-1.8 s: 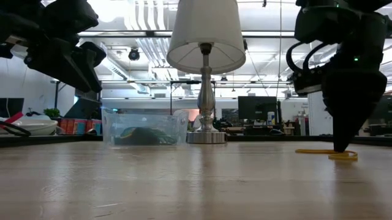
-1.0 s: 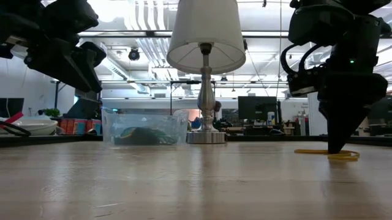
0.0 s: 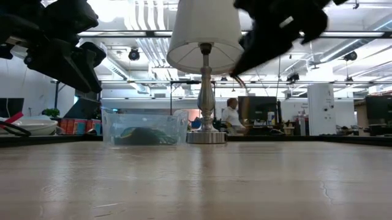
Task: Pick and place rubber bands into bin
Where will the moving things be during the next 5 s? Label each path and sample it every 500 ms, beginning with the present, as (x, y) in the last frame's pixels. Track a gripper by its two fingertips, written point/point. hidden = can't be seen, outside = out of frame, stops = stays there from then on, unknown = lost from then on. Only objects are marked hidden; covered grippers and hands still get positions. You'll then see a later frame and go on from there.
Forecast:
yellow rubber band: (240, 87) (211, 102) (182, 118) (153, 134) stops
robot's left gripper: (99, 90)/(90, 90) (99, 90)/(90, 90) (99, 90)/(90, 90) (99, 90)/(90, 90) (99, 90)/(90, 90) (99, 90)/(90, 90) (105, 80)/(97, 79) (148, 16)/(147, 14) outside outside (103, 1)/outside
robot's right gripper: (232, 78)/(232, 78) (188, 18)/(188, 18) (168, 38)/(168, 38) (144, 80)/(144, 80) (154, 96)/(154, 96) (153, 100)/(157, 99) (153, 79)/(158, 76) (187, 7)/(190, 9) outside outside (271, 1)/(267, 6)

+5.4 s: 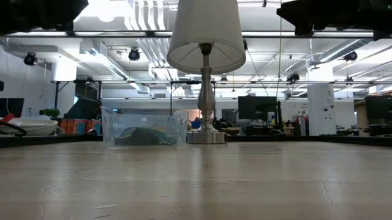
robot's left gripper: (93, 12)/(87, 10) (94, 27)/(88, 27) (95, 31)/(89, 32) (94, 56)/(87, 59) (96, 62)/(90, 66) stops
robot's right gripper: (279, 7)/(275, 11) (282, 13)/(278, 18) (283, 16)/(279, 20) (283, 17)/(278, 21) (286, 20)/(281, 25) outside/(313, 3) outside/(318, 7) (317, 33)/(309, 39) (322, 34)/(313, 39) (314, 50)/(308, 55) (318, 50)/(310, 55)

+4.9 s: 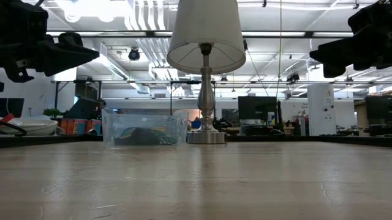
robot's left gripper: (97, 65)/(91, 68) (97, 65)/(91, 69) (98, 68)/(92, 68) (101, 71)/(97, 69) stops

